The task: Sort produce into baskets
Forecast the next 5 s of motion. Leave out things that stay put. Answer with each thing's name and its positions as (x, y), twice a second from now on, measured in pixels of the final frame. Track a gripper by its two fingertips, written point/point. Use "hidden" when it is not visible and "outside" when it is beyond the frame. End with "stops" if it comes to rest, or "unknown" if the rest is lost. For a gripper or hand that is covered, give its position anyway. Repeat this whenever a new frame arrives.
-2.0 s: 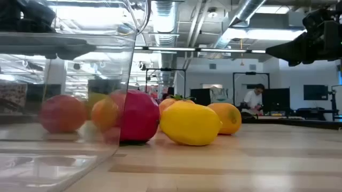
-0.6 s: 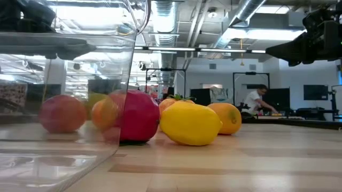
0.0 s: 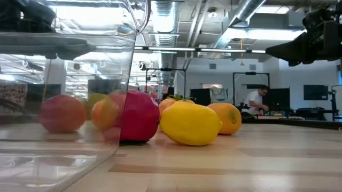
robot's right gripper: (266, 54)/(265, 54) (265, 52)/(265, 53) (267, 37)/(264, 44) (270, 22)/(264, 37) (243, 10)/(243, 21) (196, 33)/(204, 38) (170, 49)/(180, 52) (154, 79)/(164, 79) (152, 103)/(163, 104) (155, 115)/(165, 114) (161, 115)/(169, 115)

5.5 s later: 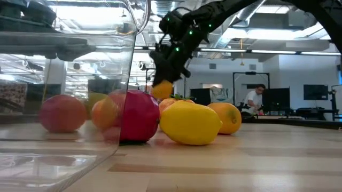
small orange citrus fruit: (162, 89) (148, 71) (143, 64) (139, 74) (139, 74) hidden hidden hidden hidden hidden hidden
robot's left gripper: (95, 49)/(85, 44) (95, 49)/(85, 44) (95, 49)/(85, 44) (95, 49)/(85, 44) (95, 49)/(85, 44) (95, 49)/(85, 43) (95, 51)/(86, 40) (95, 48)/(83, 33) (95, 62)/(76, 45) (83, 92)/(57, 84) (73, 121)/(47, 122)
robot's right gripper: (153, 85)/(161, 87) (142, 62)/(150, 67) (140, 56)/(147, 61) (134, 66)/(142, 71) (135, 67)/(143, 72) (136, 67)/(146, 73) (143, 44)/(152, 50) (159, 20)/(167, 29) (167, 17)/(172, 29) (196, 42)/(200, 48) (206, 68)/(211, 69)

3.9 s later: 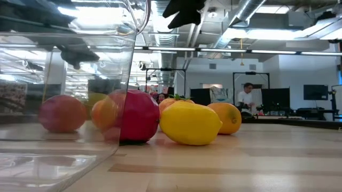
red apple: (63, 114) (63, 114) (63, 114) (65, 107) (57, 23) hidden hidden hidden hidden hidden hidden
robot's left gripper: (97, 58)/(80, 41) (85, 86)/(60, 76) (74, 118)/(48, 118) (74, 119)/(54, 118) (72, 46)/(40, 15) outside outside outside outside outside outside
robot's right gripper: (164, 17)/(169, 28) (194, 38)/(197, 45) (206, 64)/(210, 66) (206, 70)/(210, 72) (206, 70)/(210, 72) (205, 69)/(210, 71) (205, 69)/(210, 71) (205, 69)/(210, 71) (210, 68)/(212, 73) (213, 75)/(227, 83) (211, 106)/(226, 108)

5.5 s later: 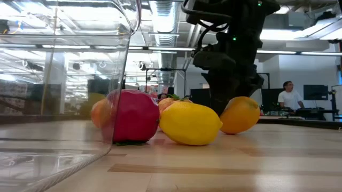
orange with green stem spot: (239, 115) (240, 115) (241, 115) (215, 90) (173, 65) (157, 66) (141, 68) hidden hidden hidden hidden
robot's left gripper: outside outside outside outside outside outside outside outside outside (109, 23)/(99, 1) (119, 43)/(121, 24)
robot's right gripper: (216, 120)/(230, 120) (217, 121)/(231, 120) (219, 120)/(230, 120) (196, 92)/(207, 95) (158, 62)/(168, 66) (144, 50)/(152, 57) (130, 64)/(138, 72) (131, 59)/(139, 68) (130, 55)/(138, 66) (148, 17)/(155, 28) (174, 23)/(182, 28)

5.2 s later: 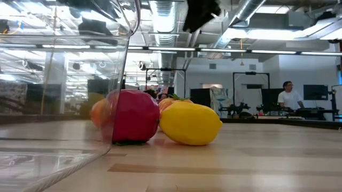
red tomato: (110, 113) (110, 113) (110, 113) (110, 113) (105, 113) (108, 106) (118, 93) (127, 80) (71, 33) (28, 0) hidden
robot's left gripper: (118, 43)/(118, 21) (115, 47)/(112, 25) (120, 51)/(114, 31) (127, 83)/(117, 79) (119, 105)/(112, 105) (112, 108)/(104, 107) (111, 108)/(104, 107) (131, 85)/(126, 77) (119, 16)/outside outside outside
robot's right gripper: (184, 31)/(191, 33) (211, 40)/(218, 45) (217, 45)/(223, 52) (216, 50)/(219, 58) (209, 81)/(213, 83) (207, 83)/(211, 85) stops

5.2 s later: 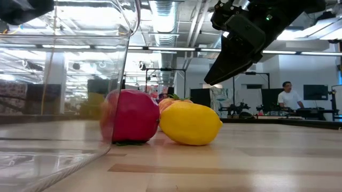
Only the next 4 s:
red tomato: hidden (0, 37) hidden hidden hidden (0, 100) stops
robot's left gripper: outside outside outside outside outside (24, 7)/outside outside outside outside
robot's right gripper: (206, 82)/(211, 84) (206, 82)/(210, 84) (203, 78)/(208, 82) (203, 78)/(208, 82) (203, 77)/(207, 82) (206, 53)/(204, 69) (217, 43)/(210, 61) (199, 89)/(192, 95) (194, 127)/(189, 123)

